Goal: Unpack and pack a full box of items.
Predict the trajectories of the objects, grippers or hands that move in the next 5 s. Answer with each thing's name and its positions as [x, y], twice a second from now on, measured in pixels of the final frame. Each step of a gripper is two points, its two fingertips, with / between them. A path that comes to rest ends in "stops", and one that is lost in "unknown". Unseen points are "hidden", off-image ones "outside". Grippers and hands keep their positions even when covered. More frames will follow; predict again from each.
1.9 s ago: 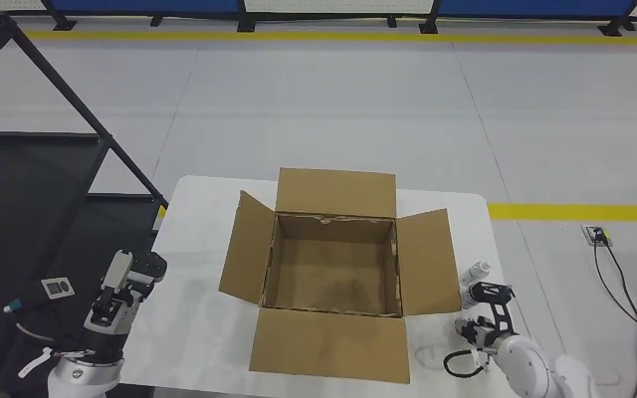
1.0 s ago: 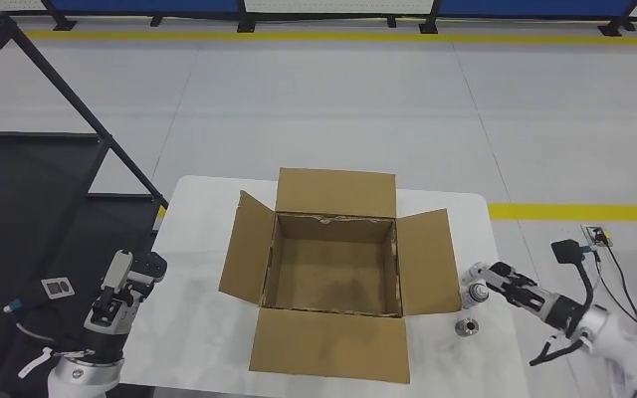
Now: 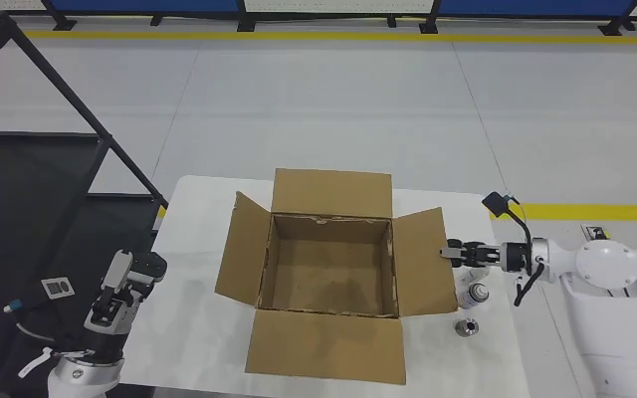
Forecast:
small metal cylinder: [466, 327] [466, 327] [466, 327] [466, 327] [466, 327] [466, 327] [478, 306] [430, 285] hidden hidden hidden
clear tape strip: [206, 262] [200, 265] [194, 268] stops
robot's left gripper: [154, 255]/[123, 254] [154, 255]/[123, 254] [154, 255]/[123, 254] [154, 255]/[123, 254] [154, 255]/[123, 254] [154, 255]/[123, 254] [154, 255]/[123, 254] [154, 255]/[123, 254] [114, 273]/[68, 274] stops
robot's right gripper: [440, 251]/[440, 251] [429, 250]/[440, 250] [471, 300]/[508, 283] [465, 311]/[507, 286] [455, 343]/[500, 316] [455, 334]/[481, 320] [481, 313]/[490, 309] [434, 289]/[444, 281] [316, 261]/[325, 253] [296, 259]/[305, 253] [305, 262]/[315, 256]

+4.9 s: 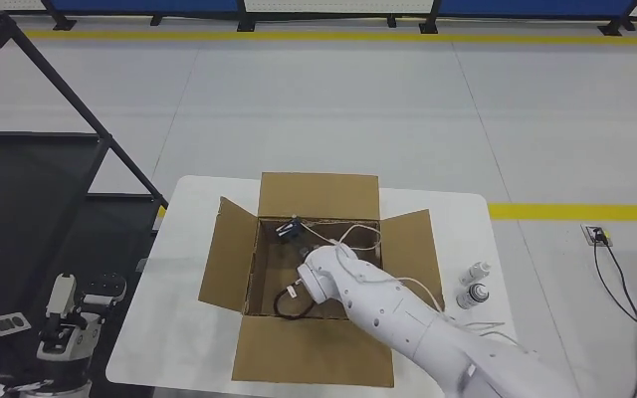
dark blue spray can: [473, 296] [473, 296] [473, 296] [473, 296] [473, 296] [473, 296] [482, 292] [475, 274] [393, 272] hidden hidden
robot's right gripper: [306, 261]/[314, 256] [293, 263]/[318, 248] [300, 268]/[329, 250] [389, 267]/[449, 240] [477, 291]/[532, 281] [460, 302]/[505, 289] [474, 292]/[486, 289] [499, 274]/[513, 268] [372, 278]/[386, 265] [303, 280]/[315, 269] [306, 277]/[316, 268]

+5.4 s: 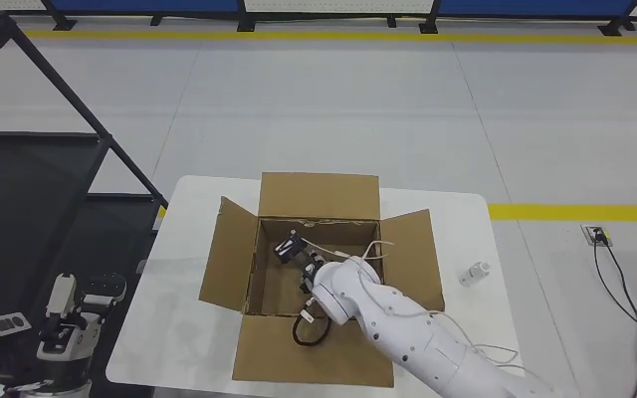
white bottle: [475, 273] [475, 273] [475, 273] [475, 273] [475, 273] [477, 267] [475, 245] [430, 255] [385, 265] [349, 273] [347, 274]
robot's right gripper: [301, 280]/[320, 264] [309, 280]/[332, 261] [367, 253]/[419, 225] [469, 260]/[523, 251] [464, 272]/[513, 266] [476, 268]/[484, 267] [479, 239]/[488, 236] [376, 276]/[385, 267] [340, 276]/[348, 269] [342, 278]/[357, 267] [340, 282]/[362, 264]

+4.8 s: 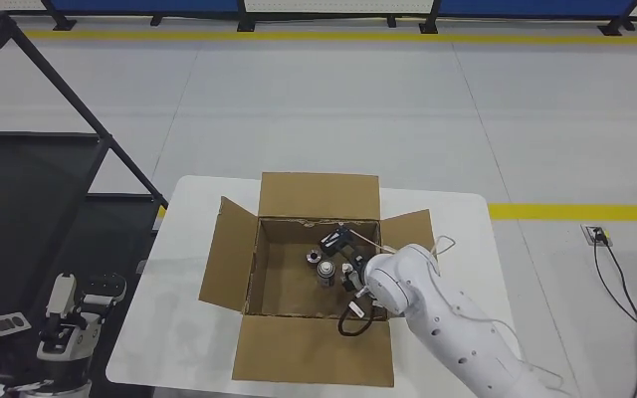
robot's left gripper: [112, 275]/[64, 277] [112, 275]/[64, 277] [112, 275]/[64, 277] [164, 272]/[147, 261] [214, 270]/[213, 263] [252, 270]/[257, 260] [261, 271]/[266, 257] [265, 275]/[274, 259] [266, 272]/[280, 258] [222, 282]/[218, 273] [211, 359]/[212, 354]
robot's right gripper: [340, 282]/[360, 265] [338, 282]/[373, 255] [358, 285]/[402, 248] [402, 276]/[436, 249] [434, 247]/[450, 252] [401, 263]/[404, 263] [370, 283]/[369, 279] [354, 305]/[357, 285] [358, 303]/[360, 280] [377, 283]/[379, 265] [381, 229]/[382, 229]

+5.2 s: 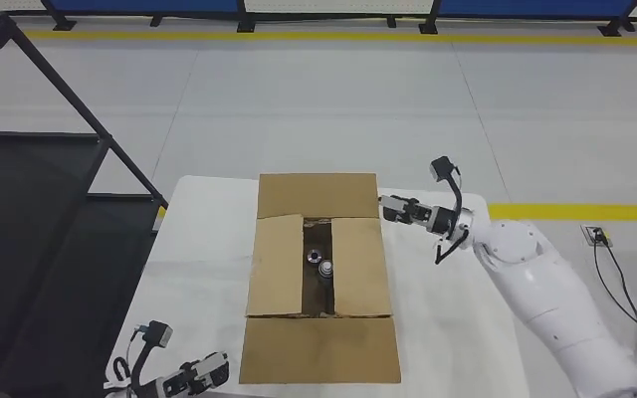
cardboard box: [318, 276] [318, 276] [318, 258] [319, 269] stops
robot's left gripper: [226, 364]/[224, 355] [254, 360]/[253, 356] [255, 332]/[247, 324] [247, 292]/[235, 277] [249, 276]/[251, 258] [254, 268]/[265, 250] [242, 262]/[246, 244] [245, 262]/[250, 243] [154, 266]/[127, 245] [178, 284]/[160, 258] [207, 289]/[196, 257]
robot's right gripper: [381, 199]/[386, 206] [363, 190]/[382, 199] [367, 183]/[375, 195] [376, 182]/[371, 199] [361, 208]/[367, 233] [349, 220]/[357, 254] [361, 213]/[358, 243] [355, 225]/[355, 251] [361, 235]/[360, 253] [358, 233]/[357, 252] [356, 244]/[355, 263]

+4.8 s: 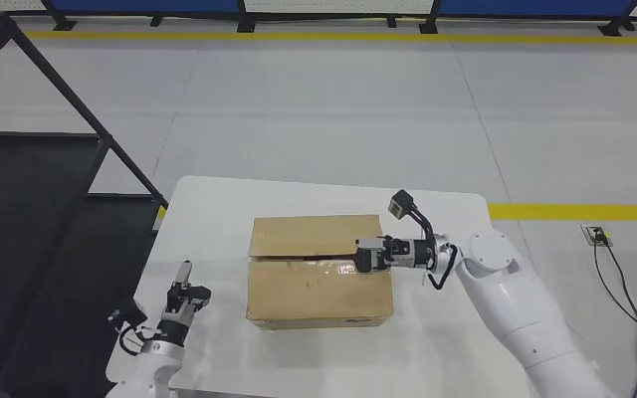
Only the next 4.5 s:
clear tape strip: [197, 269] [197, 269] [199, 264] [202, 254] [206, 247] [206, 239] [202, 233] [201, 237] [206, 241] [220, 233]
robot's left gripper: [201, 290]/[187, 261] [217, 282]/[204, 249] [216, 260]/[191, 229] [197, 249]/[163, 221] [191, 234]/[151, 208] [182, 220]/[137, 194] [171, 210]/[112, 194] [169, 217]/[107, 212] [179, 221]/[117, 222] [210, 215]/[162, 219]
robot's right gripper: [359, 241]/[356, 260] [356, 240]/[354, 260] [360, 237]/[357, 259] [360, 235]/[356, 257] [361, 233]/[357, 256] [362, 232]/[358, 255] [363, 230]/[358, 254] stops

